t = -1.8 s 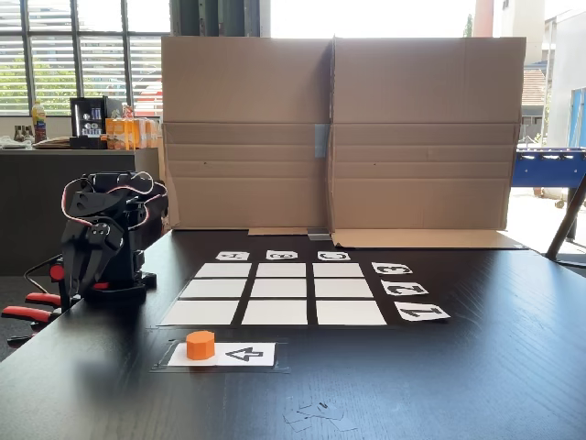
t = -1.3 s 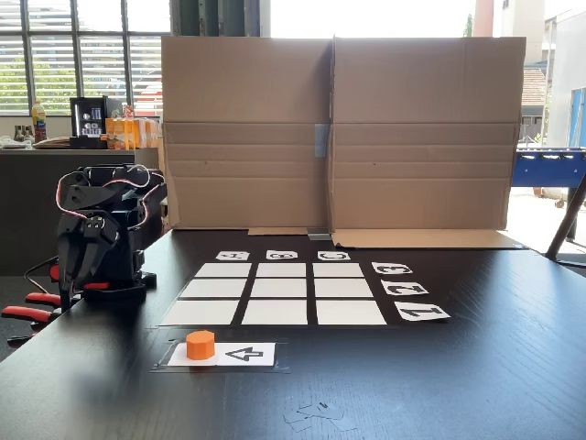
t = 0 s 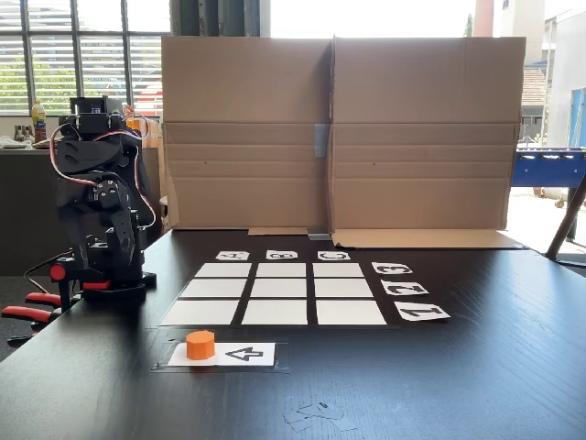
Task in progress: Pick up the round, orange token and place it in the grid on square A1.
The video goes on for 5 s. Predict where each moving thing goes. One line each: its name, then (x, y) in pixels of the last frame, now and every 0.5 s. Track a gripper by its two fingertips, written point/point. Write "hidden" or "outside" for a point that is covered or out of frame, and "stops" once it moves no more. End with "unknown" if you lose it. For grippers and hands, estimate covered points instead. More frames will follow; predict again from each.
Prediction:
orange token: (201, 345) (201, 345) (201, 345) (201, 345) (201, 345) (200, 345) (199, 345) (199, 346) (193, 346) (193, 330) (187, 283)
black robot gripper: (84, 269)/(131, 265) (125, 269)/(170, 262) (166, 303)/(210, 295) (175, 322)/(218, 313) (177, 335)/(218, 324) (177, 343)/(218, 331) (178, 348)/(218, 337) (178, 354)/(218, 343) (178, 355)/(212, 347) (178, 340)/(211, 331) (171, 290)/(205, 284)

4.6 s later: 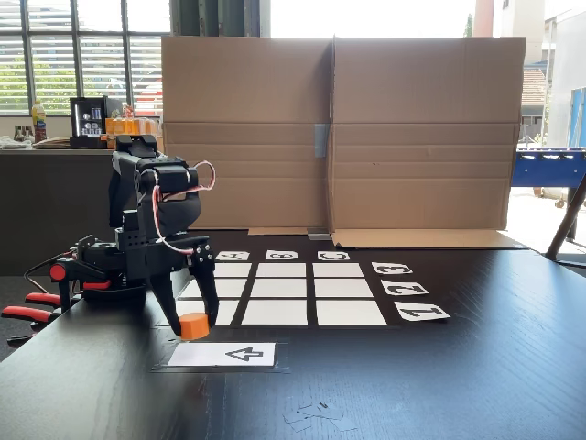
orange token: (193, 326) (185, 272) (182, 242) (184, 256) (183, 280) (189, 297) (196, 302) stops
black robot gripper: (179, 335)/(211, 327) (169, 279)/(203, 273) (167, 248)/(199, 242) (172, 262)/(199, 256) (171, 288)/(197, 280) (178, 305)/(202, 297) (186, 311)/(209, 302) (187, 312)/(217, 299) (188, 313)/(225, 296) (188, 307)/(232, 287) (169, 265)/(225, 247)

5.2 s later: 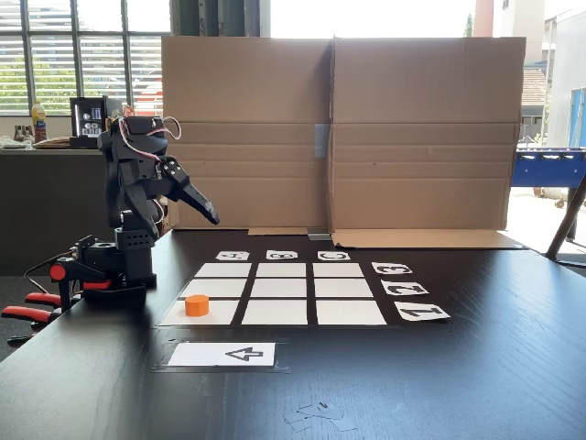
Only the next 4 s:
black robot gripper: (157, 240)/(218, 224) (86, 187)/(151, 176) (51, 189)/(102, 183) (57, 237)/(69, 235) (67, 258)/(72, 257) (72, 271)/(77, 269) (70, 279)/(74, 277) stops

